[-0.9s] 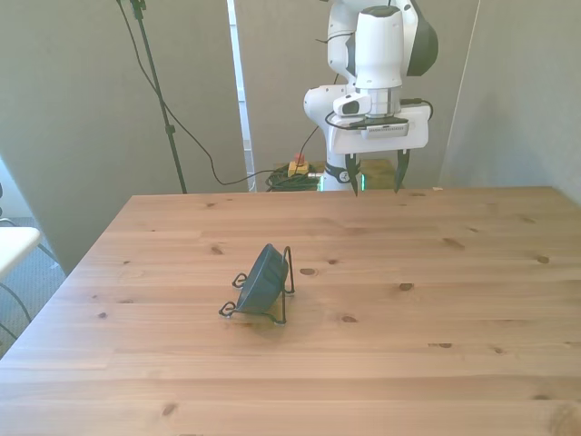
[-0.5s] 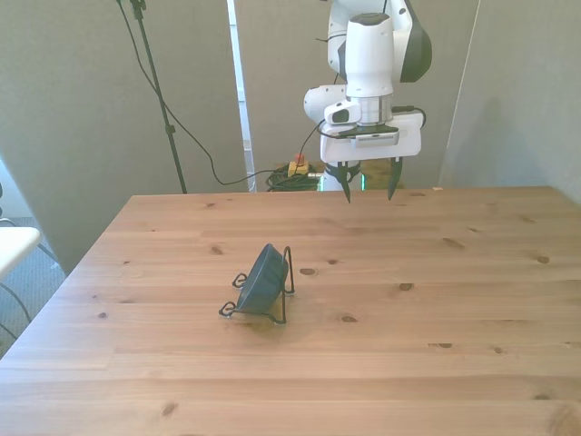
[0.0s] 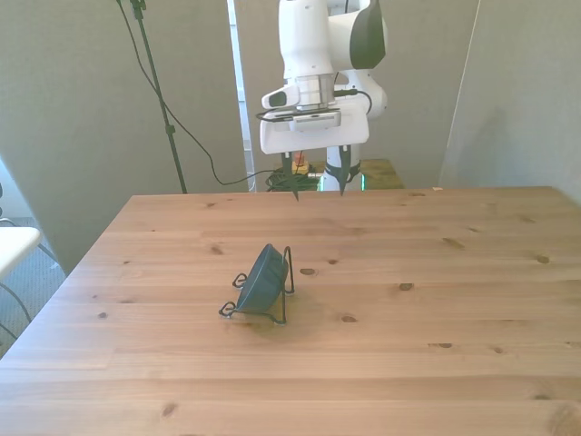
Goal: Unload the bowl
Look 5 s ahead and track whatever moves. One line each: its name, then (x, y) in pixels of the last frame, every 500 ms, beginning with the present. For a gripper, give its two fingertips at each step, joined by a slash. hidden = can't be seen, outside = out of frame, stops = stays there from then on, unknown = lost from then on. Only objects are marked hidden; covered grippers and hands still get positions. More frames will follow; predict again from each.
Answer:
blue bowl: (262, 280) (262, 280) (262, 280) (262, 280) (262, 280) (262, 280) (262, 280) (262, 280) (259, 279) (266, 243) (302, 212)
gripper: (301, 196)/(341, 192) (260, 207)/(302, 197) (242, 230)/(283, 213) (238, 245)/(276, 225) (253, 251)/(288, 230) (254, 253)/(291, 233) (257, 255)/(289, 239) (267, 259)/(280, 251) (276, 254)/(277, 254) (275, 227)/(275, 227) (320, 192)/(320, 192)

